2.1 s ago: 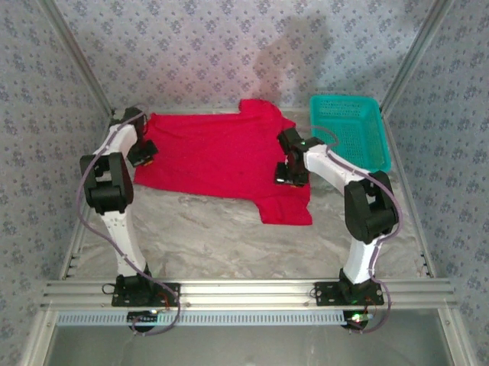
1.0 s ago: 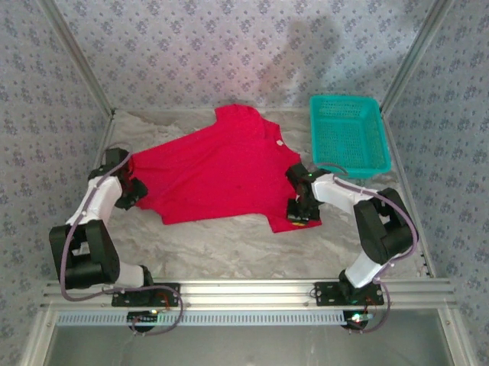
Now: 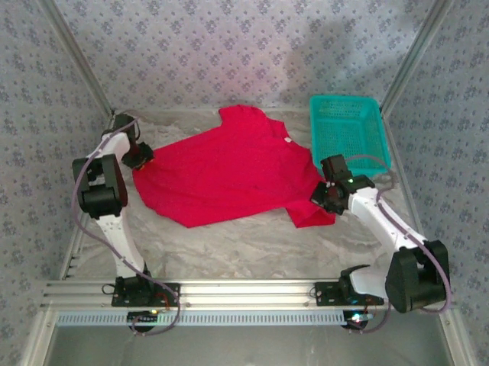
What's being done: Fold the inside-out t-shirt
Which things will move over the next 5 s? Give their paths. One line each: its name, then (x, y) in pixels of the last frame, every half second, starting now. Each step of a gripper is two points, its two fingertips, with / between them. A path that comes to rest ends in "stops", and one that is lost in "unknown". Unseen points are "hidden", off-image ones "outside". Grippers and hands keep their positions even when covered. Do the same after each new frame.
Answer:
red t-shirt: (232, 172) (232, 172) (232, 172) (232, 170) (230, 163) (229, 156) (220, 137) (214, 122) (212, 127) (218, 167) (224, 194)
robot's left gripper: (144, 165)/(150, 161) (154, 202)/(161, 196) (156, 216)/(164, 210) (154, 209)/(160, 203) (158, 206)/(159, 205) (155, 191)/(155, 191) (132, 108)/(132, 108) (83, 68)/(83, 68) (17, 49)/(17, 49) (74, 78)/(74, 78) (130, 141)/(131, 140)
robot's right gripper: (320, 202)/(320, 202) (311, 199)/(311, 199) (311, 198)/(311, 198) (310, 196)/(310, 196) (311, 196)/(311, 196) (311, 191)/(311, 191) (326, 127)/(326, 127) (346, 72)/(346, 72) (395, 57)/(395, 57) (356, 49)/(356, 50) (286, 109)/(286, 109)

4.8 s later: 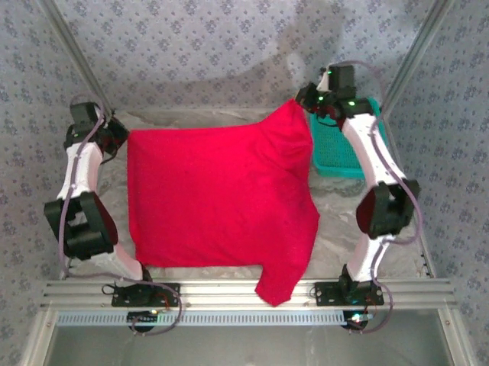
red t-shirt: (224, 197) (223, 189) (223, 189) (231, 195) (232, 197) (232, 197) (233, 196) (234, 193) (236, 188) (237, 182) (235, 172)
robot's left gripper: (125, 133)/(125, 133) (130, 143)/(138, 134) (173, 189)/(181, 181) (167, 204)/(176, 196) (160, 190)/(170, 183) (156, 193)/(164, 184) (156, 193)/(165, 184) (158, 196)/(167, 187) (165, 190)/(173, 181) (162, 181)/(169, 173) (158, 154)/(165, 147)
robot's right gripper: (298, 97)/(298, 97) (275, 112)/(286, 121) (263, 173)/(275, 178) (291, 196)/(303, 201) (276, 133)/(286, 137) (277, 130)/(290, 135) (281, 131)/(281, 131) (278, 93)/(280, 94) (265, 118)/(277, 126) (262, 152)/(275, 157) (260, 127)/(271, 133)

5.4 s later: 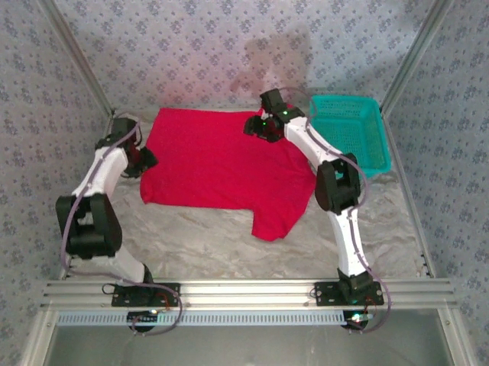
robot's left gripper: (144, 171)/(153, 165) (150, 206)/(158, 204) (140, 201)/(146, 198) (145, 196)/(145, 196) (134, 196)/(134, 196) (146, 197)/(152, 190) (160, 212)/(164, 210) (155, 210)/(164, 207) (152, 207)/(160, 205) (160, 205)/(160, 205) (160, 191)/(160, 191)
robot's right gripper: (249, 131)/(262, 136) (240, 162)/(254, 164) (247, 175)/(260, 178) (255, 181)/(263, 182) (269, 183)/(275, 184) (274, 183)/(280, 184) (274, 183)/(280, 184) (274, 183)/(280, 185) (274, 183)/(280, 184) (275, 183)/(280, 184) (283, 179)/(285, 180)

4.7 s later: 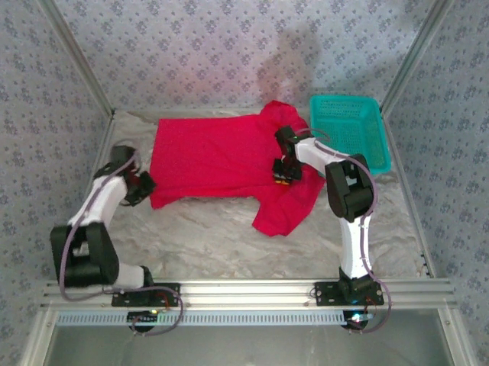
robot's left gripper: (150, 192)/(150, 192) (169, 201)/(169, 201) (166, 191)/(176, 187) (170, 205)/(180, 210) (165, 201)/(174, 208) (163, 200)/(173, 207) (159, 204)/(166, 209) (165, 185)/(165, 185) (181, 189)/(182, 189) (177, 188)/(178, 188) (169, 193)/(170, 192)
robot's right gripper: (280, 182)/(283, 182) (283, 179)/(285, 179) (282, 178)/(285, 179) (282, 178)/(285, 179) (282, 178)/(284, 179) (282, 178)/(284, 179) (282, 178)/(285, 179) (284, 173)/(286, 174) (280, 169)/(292, 171) (287, 215)/(298, 220) (283, 213)/(294, 218)

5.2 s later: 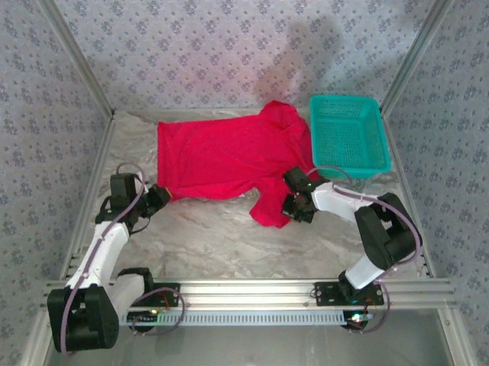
red t-shirt: (243, 160) (239, 173) (235, 182) (228, 177) (228, 177) (228, 176) (226, 174) (230, 179) (235, 186) stops
robot's left gripper: (168, 195)/(168, 194) (135, 190)/(136, 189) (148, 207)/(148, 207) (147, 205)/(150, 203) (145, 189)/(155, 185) (159, 198)/(167, 194) (160, 197)/(167, 193) (161, 202)/(167, 197) (144, 217)/(148, 211) (149, 154)/(156, 149) (154, 147)/(162, 143)
robot's right gripper: (290, 216)/(291, 216) (311, 212)/(311, 212) (308, 197)/(308, 197) (284, 156)/(290, 159) (279, 181)/(293, 184) (282, 181)/(282, 181) (261, 140)/(268, 145) (265, 167)/(279, 173) (278, 206)/(293, 211) (263, 135)/(278, 140) (271, 135)/(284, 140)

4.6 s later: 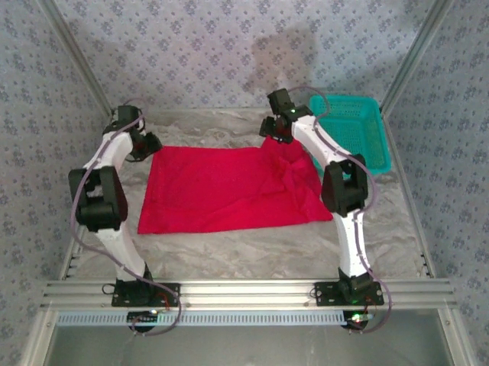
red t-shirt: (236, 188) (236, 188) (235, 186) (232, 177) (229, 174) (228, 180) (229, 187) (228, 191) (228, 191) (222, 196) (222, 196)
robot's left gripper: (151, 152)/(158, 148) (155, 146)/(162, 143) (160, 146)/(161, 145) (150, 137)/(150, 137) (154, 123)/(154, 123) (144, 152)/(144, 152) (138, 181)/(138, 181) (152, 156)/(161, 154) (160, 184)/(164, 180) (147, 188)/(150, 183) (144, 174)/(148, 169)
robot's right gripper: (266, 132)/(281, 137) (270, 132)/(282, 138) (269, 124)/(277, 129) (278, 117)/(278, 117) (279, 107)/(279, 107) (294, 138)/(294, 138) (297, 182)/(297, 182) (272, 153)/(287, 158) (273, 163)/(285, 170) (276, 166)/(299, 172) (285, 181)/(310, 184)

